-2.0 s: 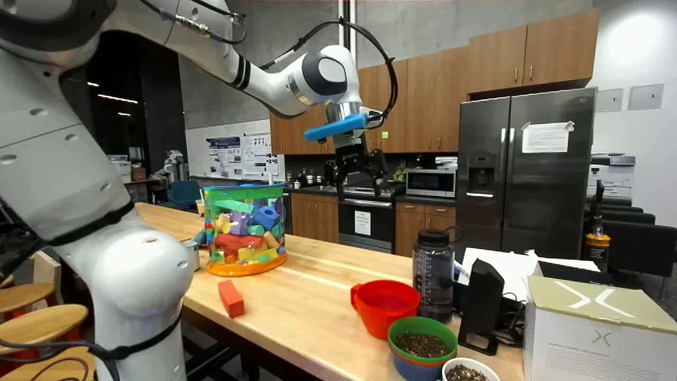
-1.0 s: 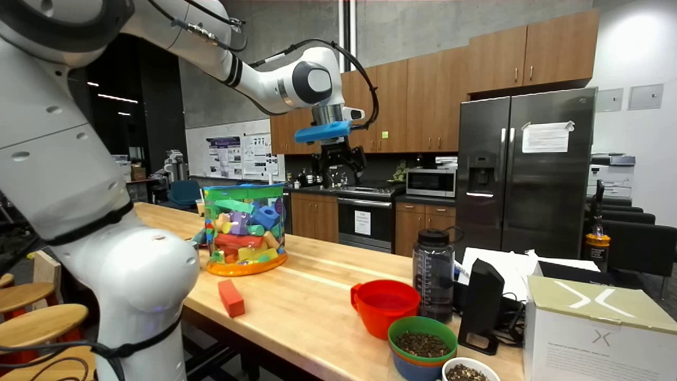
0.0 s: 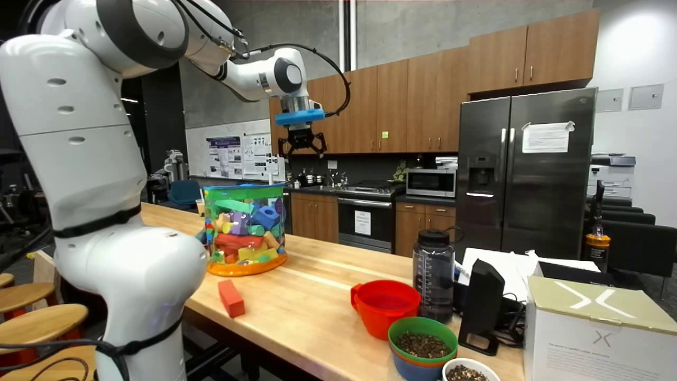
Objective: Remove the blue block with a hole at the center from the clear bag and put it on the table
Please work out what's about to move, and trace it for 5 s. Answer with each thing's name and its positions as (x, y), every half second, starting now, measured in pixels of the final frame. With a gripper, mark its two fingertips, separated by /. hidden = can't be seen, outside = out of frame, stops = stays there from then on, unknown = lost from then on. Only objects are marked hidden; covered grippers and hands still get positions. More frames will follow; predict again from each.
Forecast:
gripper: (319, 167)/(293, 171) (303, 159)/(279, 162) (278, 163)/(254, 165) (259, 177)/(236, 178) (258, 193)/(235, 193) (262, 204)/(239, 204) (262, 213)/(239, 215) (263, 212)/(240, 215) (268, 210)/(246, 214) (272, 209)/(251, 216) (284, 200)/(265, 210)

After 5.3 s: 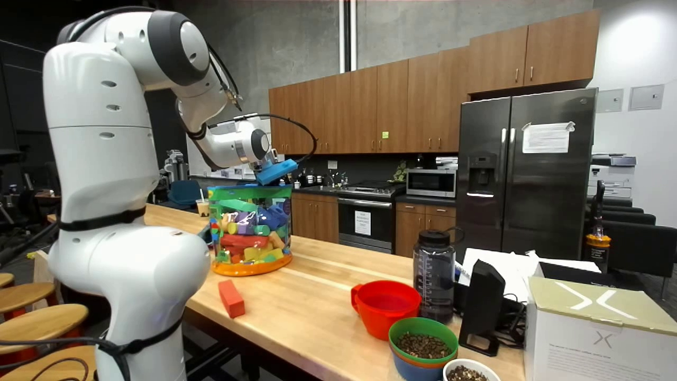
blue block with hole: (274, 217) (272, 218) (269, 218) (267, 216) (276, 207) (284, 198) (290, 187) (298, 171) (315, 159) (330, 160) (331, 185)
gripper: (286, 200)/(267, 211) (285, 204)/(266, 214) (276, 208)/(256, 217) (271, 211)/(257, 218) (273, 210)/(268, 213) (283, 197)/(279, 200) (285, 182)/(280, 185) (292, 166)/(287, 169) (311, 153)/(306, 156) (326, 156)/(321, 159) (329, 177)/(324, 180)

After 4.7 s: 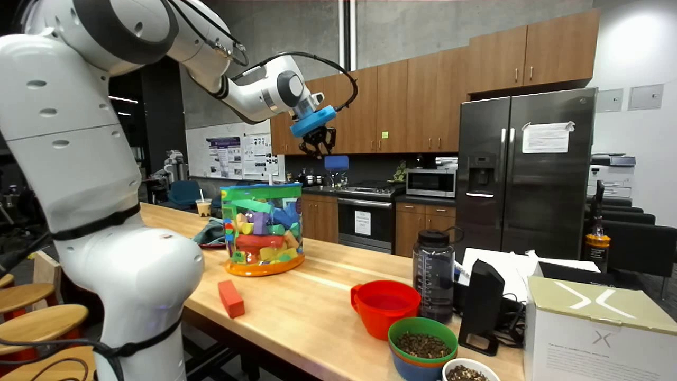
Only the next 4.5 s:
blue block with hole: (336, 162) (326, 205) (312, 239) (303, 239) (288, 246) (286, 259) (303, 267) (313, 280) stops
gripper: (332, 160)/(326, 163) (323, 200)/(317, 203) (309, 235)/(302, 237) (301, 233)/(294, 236) (282, 241)/(276, 244) (280, 255)/(274, 259) (298, 261)/(292, 265) (315, 263)/(300, 273) (324, 255)/(298, 268) (336, 208)/(310, 216)

